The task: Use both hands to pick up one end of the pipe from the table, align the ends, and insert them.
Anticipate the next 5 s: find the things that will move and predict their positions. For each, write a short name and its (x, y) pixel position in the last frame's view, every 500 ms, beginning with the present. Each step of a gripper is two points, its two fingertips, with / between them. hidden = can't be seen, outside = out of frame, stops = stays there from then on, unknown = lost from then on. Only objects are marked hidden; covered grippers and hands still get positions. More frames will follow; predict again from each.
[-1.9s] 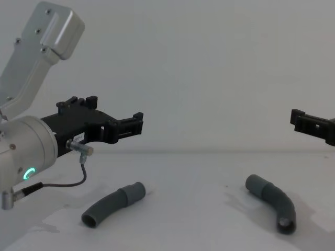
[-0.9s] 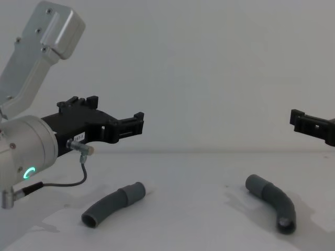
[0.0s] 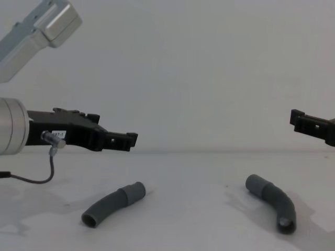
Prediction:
robot's left gripper: (98, 119)/(134, 139) (102, 136)/(135, 156) (97, 151)/(130, 170) (99, 163)/(131, 181) (102, 169)/(134, 186) (104, 173)/(135, 190) (109, 177)/(140, 194) (110, 181)/(141, 198) (110, 183)/(140, 198) (117, 187)/(134, 195) (119, 188)/(130, 193)

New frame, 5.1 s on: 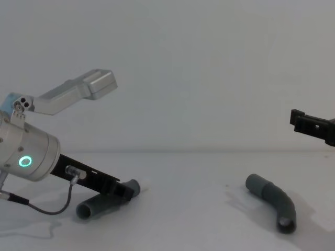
robot's right gripper: (293, 116)/outside (293, 116)/outside (280, 124)/(326, 114) (265, 152)/(308, 139) (260, 173)/(301, 160) (257, 189)/(298, 176) (256, 198)/(296, 185) (257, 205)/(298, 192) (260, 207)/(297, 195) (262, 208)/(296, 197) (265, 208)/(295, 198)

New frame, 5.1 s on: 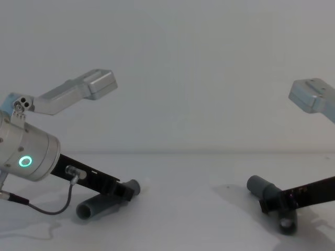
gray hose with white connector: (111, 198) (111, 198) (111, 198) (111, 198) (111, 198) (111, 192) (111, 175) (111, 158) (114, 138) (115, 129) (116, 129)
gray hose with wide socket: (276, 201) (277, 202) (277, 202) (279, 201) (280, 201) (281, 196) (281, 182) (282, 169) (276, 157) (269, 155) (261, 154)
robot's left gripper: (119, 188)/(130, 193) (119, 188)/(130, 193) (119, 188)/(130, 193) (119, 188)/(130, 193) (119, 188)/(130, 193) (119, 188)/(130, 193) (118, 181)/(129, 187) (119, 151)/(130, 157) (125, 126)/(133, 134) (127, 117)/(132, 128) (131, 119)/(132, 132)
robot's right gripper: (265, 208)/(294, 198) (267, 208)/(293, 200) (270, 208)/(291, 200) (272, 207)/(289, 201) (274, 206)/(287, 202) (275, 206)/(287, 202) (275, 203)/(287, 199) (273, 174)/(285, 170) (265, 157)/(276, 151) (257, 159)/(266, 152) (247, 161)/(254, 151)

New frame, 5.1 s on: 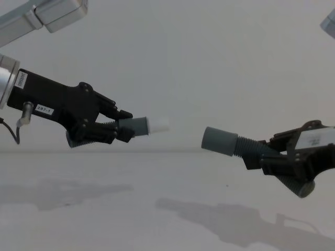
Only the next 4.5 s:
gray hose with white connector: (116, 129) (121, 132) (128, 134) (130, 136) (131, 138) (133, 140) (136, 142) (139, 145) (141, 147) (140, 147)
gray hose with wide socket: (260, 154) (258, 154) (254, 157) (253, 159) (252, 159) (252, 159) (252, 157) (253, 155) stops
robot's left gripper: (132, 119)/(133, 133) (139, 122)/(137, 137) (145, 123)/(143, 139) (148, 125)/(145, 142) (148, 128)/(146, 144) (150, 130)/(147, 146) (153, 132)/(150, 148) (157, 134)/(154, 151) (159, 137)/(155, 153) (159, 137)/(155, 154)
robot's right gripper: (246, 161)/(252, 151) (243, 162)/(248, 151) (240, 166)/(245, 155) (240, 168)/(244, 156) (239, 168)/(244, 157) (239, 167)/(244, 155) (238, 164)/(243, 153) (237, 162)/(241, 151) stops

